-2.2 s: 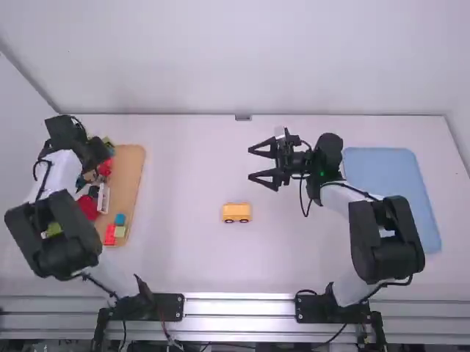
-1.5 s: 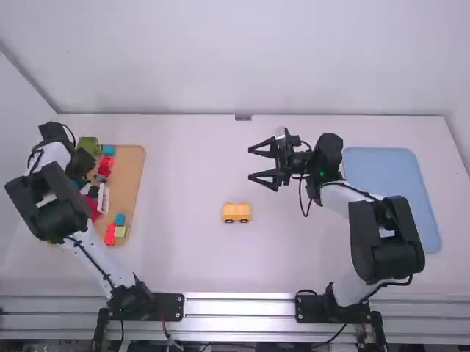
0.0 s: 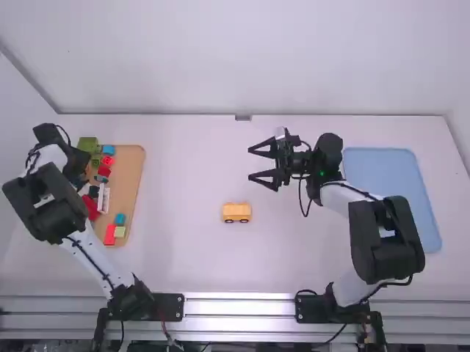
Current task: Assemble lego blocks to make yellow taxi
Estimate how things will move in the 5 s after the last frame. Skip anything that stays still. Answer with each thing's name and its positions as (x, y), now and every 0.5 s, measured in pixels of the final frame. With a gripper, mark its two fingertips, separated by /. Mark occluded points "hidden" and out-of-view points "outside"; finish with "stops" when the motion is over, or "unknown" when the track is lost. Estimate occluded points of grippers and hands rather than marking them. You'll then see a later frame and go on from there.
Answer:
yellow curved lego block: hidden hidden hidden hidden hidden hidden hidden (156, 150) (183, 156) (209, 162) (233, 165)
robot's left gripper: (78, 176)/(86, 161) (84, 178)/(89, 166) (81, 180)/(86, 166) (81, 178)/(86, 166) (82, 176)/(85, 169) (81, 176)/(85, 169) (79, 158)/(83, 151) (160, 151)/(166, 153) (222, 162)/(224, 170) (231, 167)/(232, 174) (232, 168)/(232, 175)
robot's right gripper: (250, 175)/(249, 150) (250, 175)/(249, 150) (250, 175)/(249, 150) (250, 175)/(249, 150) (250, 175)/(249, 150) (250, 175)/(249, 150) (250, 175)/(249, 150) (248, 163)/(254, 145) (246, 168)/(247, 149) (229, 172)/(229, 156) (229, 166)/(229, 159)

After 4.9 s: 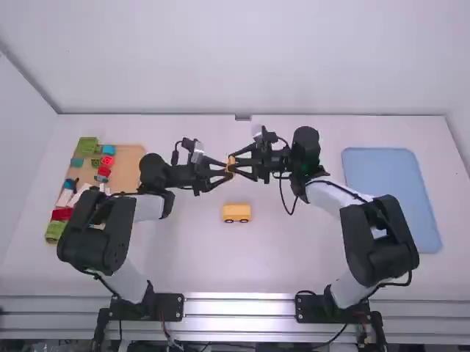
yellow curved lego block: (231, 166) (242, 161) (263, 176) (275, 200) (276, 208) (276, 212) (276, 210) (276, 210) (276, 210) (275, 210) (269, 208)
robot's left gripper: (231, 168)/(232, 174) (231, 159)/(233, 180) (224, 159)/(234, 171) (206, 152)/(217, 166) (193, 155)/(200, 169) (194, 155)/(201, 170) (196, 159)/(200, 176) (201, 166)/(205, 191) (200, 172)/(206, 201) (200, 177)/(206, 208) (208, 184)/(217, 207)
robot's right gripper: (229, 167)/(229, 158) (233, 160)/(234, 154) (265, 168)/(271, 165) (269, 200)/(272, 193) (268, 208)/(269, 201) (265, 217)/(269, 191) (268, 205)/(276, 177) (272, 213)/(282, 186) (274, 221)/(280, 198) (277, 217)/(280, 208) (273, 212)/(274, 206)

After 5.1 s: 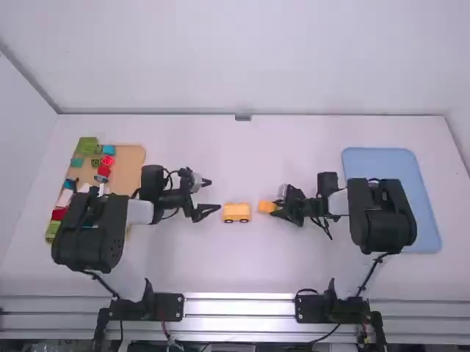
yellow curved lego block: (267, 207) (257, 202) (249, 205) (247, 205) (245, 205) (243, 206) (241, 206) (240, 205) stops
robot's left gripper: (212, 183)/(220, 206) (226, 188)/(226, 217) (234, 200)/(234, 227) (237, 203)/(237, 218) stops
robot's right gripper: (271, 211)/(272, 205) (260, 206)/(261, 198) (253, 209)/(253, 201) (252, 210)/(252, 202) (244, 209)/(244, 202) (242, 211)/(242, 204) (241, 210)/(242, 203) (243, 210)/(243, 203) (241, 210)/(241, 203) stops

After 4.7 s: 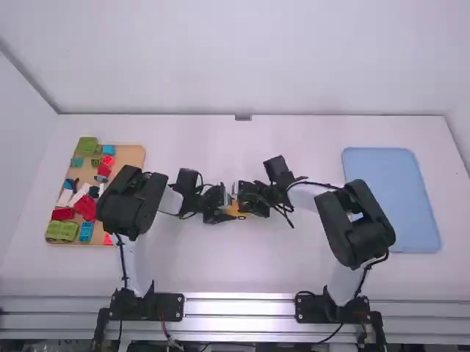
yellow wheeled car base: (234, 210) (235, 210) (235, 210) (236, 211) (236, 212) (235, 211) (247, 206) (328, 158) (350, 179) (373, 200) (377, 205)
yellow curved lego block: (237, 205) (238, 205) (238, 205) (238, 205) (237, 206) (236, 206) (248, 200) (329, 153) hidden hidden (383, 200)
robot's left gripper: (236, 202)/(236, 217) (236, 201)/(236, 216) (237, 202)/(237, 218) (236, 200)/(237, 225) (220, 181)/(226, 209) (197, 165)/(214, 194) (172, 152)/(200, 172) (154, 141)/(186, 154) (154, 140)/(185, 152) (154, 140)/(186, 152) (146, 139)/(181, 147)
robot's right gripper: (239, 209)/(239, 202) (238, 208)/(239, 199) (237, 214)/(238, 187) (252, 207)/(255, 179) (239, 222)/(242, 197) (232, 219)/(232, 201) (243, 214)/(245, 200) (321, 167)/(335, 157) (371, 180)/(388, 182) (363, 193)/(391, 200) (367, 180)/(400, 187)

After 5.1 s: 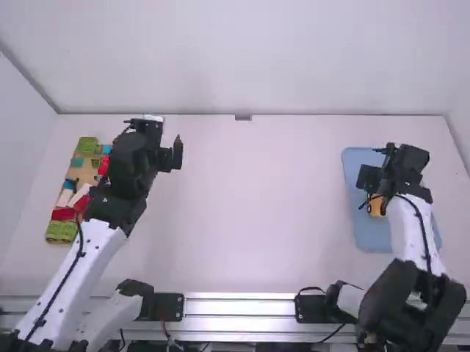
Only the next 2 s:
robot's left gripper: (140, 132)/(177, 138) (121, 129)/(160, 130) (116, 149)/(143, 149) (133, 181)/(145, 181) (145, 196)/(148, 196)
robot's right gripper: (365, 174)/(400, 180) (350, 156)/(388, 158) (335, 162)/(361, 162) (338, 185)/(350, 185) (336, 201)/(338, 201)

